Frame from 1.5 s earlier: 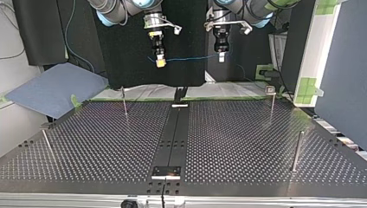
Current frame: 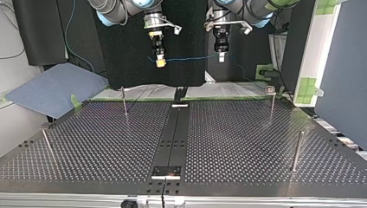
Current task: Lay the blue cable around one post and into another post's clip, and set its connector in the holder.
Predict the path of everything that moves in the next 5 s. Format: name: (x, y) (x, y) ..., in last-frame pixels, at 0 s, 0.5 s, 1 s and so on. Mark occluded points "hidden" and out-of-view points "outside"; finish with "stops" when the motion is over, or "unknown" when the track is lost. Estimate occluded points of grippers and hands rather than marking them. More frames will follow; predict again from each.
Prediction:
blue cable: (208, 57) (208, 56) (209, 53) (209, 53) (209, 53) (211, 57) (213, 66) (215, 76) (217, 87) (224, 95) (242, 100)
robot's left gripper: (221, 61) (221, 61) (220, 58) (220, 57) (220, 57) (225, 62) (233, 66) (239, 77) (248, 89) (264, 97) (289, 105)
robot's right gripper: (161, 63) (161, 63) (166, 58) (166, 58) (166, 58) (167, 62) (168, 76) (170, 88) (162, 101) (158, 107) (164, 107)

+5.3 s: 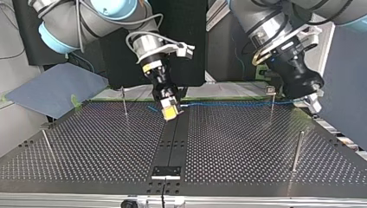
blue cable: (252, 103) (267, 112) (265, 120) (262, 121) (267, 130) (276, 137) (278, 138) (274, 141) (268, 142) (262, 143) (257, 144)
robot's left gripper: (315, 109) outside (338, 127) (332, 130) (343, 145) (355, 156) (361, 157) (349, 161) (325, 160) (307, 158) (302, 151)
robot's right gripper: (172, 112) (171, 116) (169, 117) (172, 123) (182, 131) (196, 135) (204, 135) (203, 139) (195, 141) (192, 136) (188, 132)

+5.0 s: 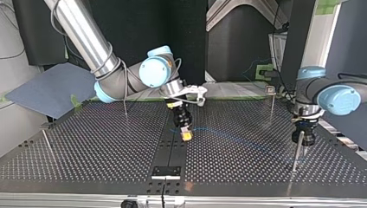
blue cable: (257, 144) (257, 145) (256, 145) (251, 143) (244, 139) (238, 135) (234, 129) (234, 122) (233, 117) (233, 113) (233, 111)
robot's left gripper: (302, 151) (298, 142) (296, 141) (294, 140) (290, 138) (290, 139) (289, 139) (289, 139) (287, 139) (286, 139) (282, 139)
robot's right gripper: (188, 132) (185, 127) (177, 122) (160, 118) (142, 113) (124, 107) (111, 92) (103, 76) (101, 68) (103, 72) (107, 69)

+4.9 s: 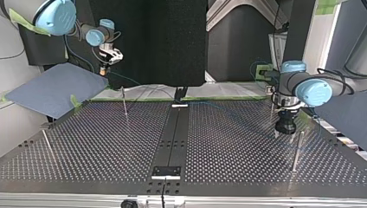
blue cable: (233, 113) (233, 102) (235, 98) (235, 97) (235, 97) (234, 94) (211, 74) (203, 67) (201, 65) (198, 62) (198, 58)
robot's left gripper: (284, 139) (273, 143) (270, 146) (268, 146) (270, 134) (267, 118) (260, 104) (248, 92) (241, 85) (236, 72) (224, 64)
robot's right gripper: (106, 71) (110, 66) (111, 66) (111, 66) (112, 66) (114, 66) (116, 66) (118, 66) (120, 66) (125, 69) (133, 72)

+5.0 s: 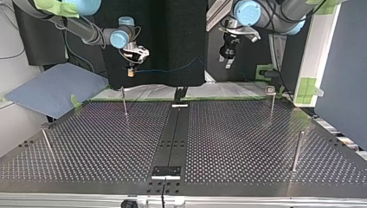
blue cable: (198, 58) (200, 59) (199, 64) (199, 68) (199, 69) (199, 70) (199, 72) (200, 75) (201, 77) (202, 78) (204, 79)
robot's left gripper: (224, 64) (220, 62) (225, 59) (222, 57) (214, 62) (207, 66) (197, 68) (194, 74) (191, 76) (196, 82) (197, 84)
robot's right gripper: (133, 72) (145, 78) (144, 88) (145, 96) (148, 99) (148, 104) (150, 104) (156, 102) (163, 100) (165, 99) (166, 98)

